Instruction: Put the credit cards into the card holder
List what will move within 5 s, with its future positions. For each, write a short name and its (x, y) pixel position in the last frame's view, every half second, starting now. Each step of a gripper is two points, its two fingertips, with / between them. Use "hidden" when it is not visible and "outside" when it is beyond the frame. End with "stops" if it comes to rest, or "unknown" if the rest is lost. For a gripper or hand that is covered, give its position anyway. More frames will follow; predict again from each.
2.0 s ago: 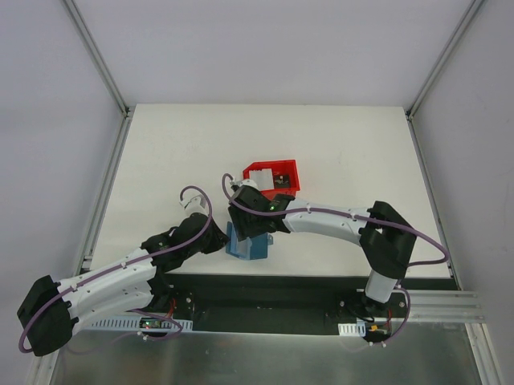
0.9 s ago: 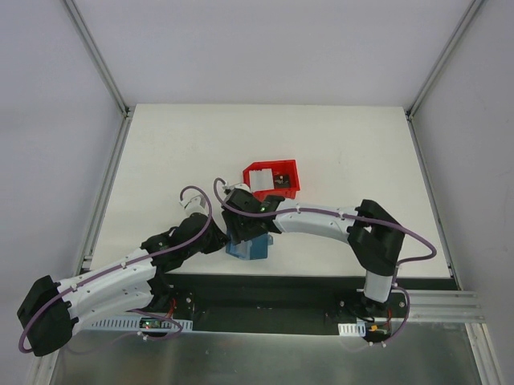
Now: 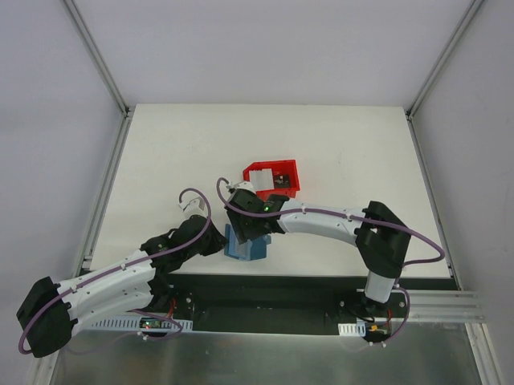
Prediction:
robot's right gripper: (242, 237)/(258, 230) (240, 239)/(256, 232) (235, 242)/(250, 236) (238, 243)/(253, 236) (249, 242)/(264, 236) (264, 247)/(277, 241) (269, 246)/(279, 241) (258, 230)/(264, 228) (245, 235)/(246, 235) (261, 247)/(262, 247) (261, 247)/(262, 247)

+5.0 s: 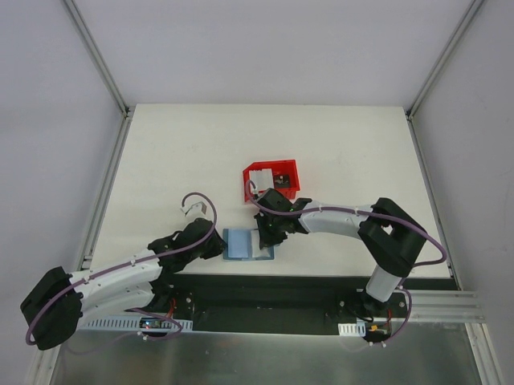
robot's left gripper: (225, 244)/(227, 244) (225, 242)/(227, 242) (226, 238)/(226, 238) (227, 239)/(227, 239) (228, 240)/(228, 240) (231, 236)/(231, 236) stops
robot's right gripper: (261, 247)/(262, 247) (261, 247)/(262, 247) (261, 247)/(261, 247) (261, 247)/(261, 247) (258, 241)/(263, 239) (258, 207)/(272, 205) (263, 173)/(284, 173) (258, 179)/(278, 180) (257, 181)/(273, 182) (260, 180)/(270, 181) (264, 178)/(268, 179)

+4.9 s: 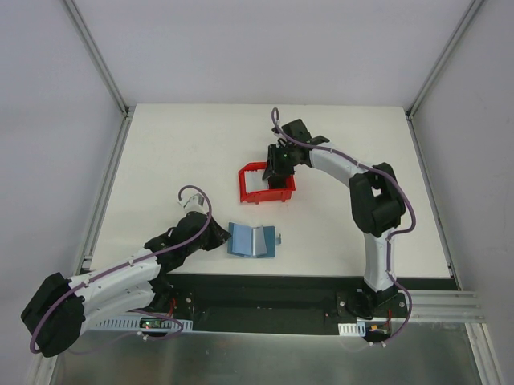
black credit card: hidden (273, 172) (273, 177) (254, 230) (256, 240) (255, 241) (253, 243) (251, 245) (245, 245) stops
robot's left gripper: (230, 234)/(230, 234) (230, 233)/(230, 233) (228, 236)/(229, 236) (227, 240)/(227, 240) stops
robot's right gripper: (264, 179)/(268, 179) (272, 175)/(272, 175) (282, 164)/(282, 164) (256, 233)/(256, 233) (259, 237)/(259, 237) (258, 239)/(258, 239) (254, 241)/(254, 241) (254, 245)/(254, 245) (247, 244)/(247, 244) (248, 244)/(255, 245) (241, 249)/(248, 249)

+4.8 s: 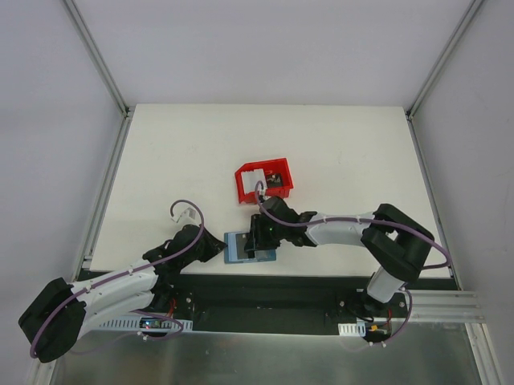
black credit card: (244, 246) (243, 246) (241, 246) (244, 243) (245, 243) (245, 244) (247, 244) (248, 245) (253, 246) (259, 246) (262, 247)
robot's left gripper: (226, 244)/(226, 244) (227, 243)/(227, 243) (227, 243)/(227, 243) (231, 236)/(231, 236) stops
robot's right gripper: (246, 248)/(253, 248) (240, 252)/(247, 251) (242, 253)/(248, 251) (246, 242)/(259, 237) (240, 246)/(256, 241) (237, 247)/(254, 243) (235, 246)/(252, 241) (239, 247)/(255, 242) (244, 244)/(258, 239) (258, 247)/(270, 242) (270, 250)/(283, 246)

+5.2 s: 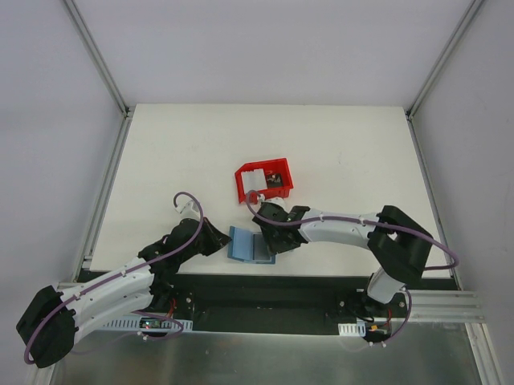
robot's right gripper: (273, 252)/(286, 248) (269, 234)/(283, 229) (263, 189)/(279, 187) (255, 179)/(271, 179) (254, 180)/(269, 179) (253, 182)/(268, 182) (254, 180)/(264, 180) (258, 181)/(263, 181) (261, 179)/(263, 179) (268, 175)/(268, 175) (272, 165)/(272, 165)

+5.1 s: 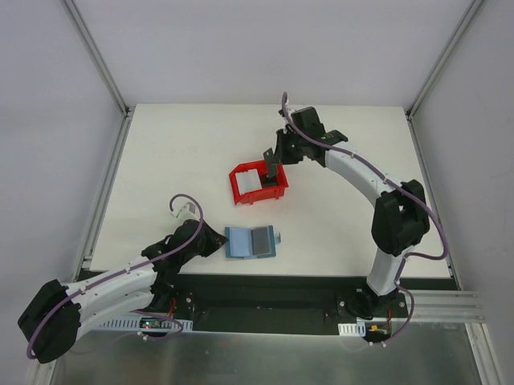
black credit card: (270, 163) (266, 197) (259, 227) (253, 241) stops
robot's right gripper: (273, 162)/(273, 162) (279, 180)/(279, 180) (256, 236)/(256, 236) (255, 239)/(255, 239) (257, 240)/(257, 240) (255, 241)/(255, 241) (255, 243)/(255, 243) (256, 240)/(256, 240) (252, 239)/(252, 239) (254, 242)/(254, 242) (256, 243)/(256, 243)

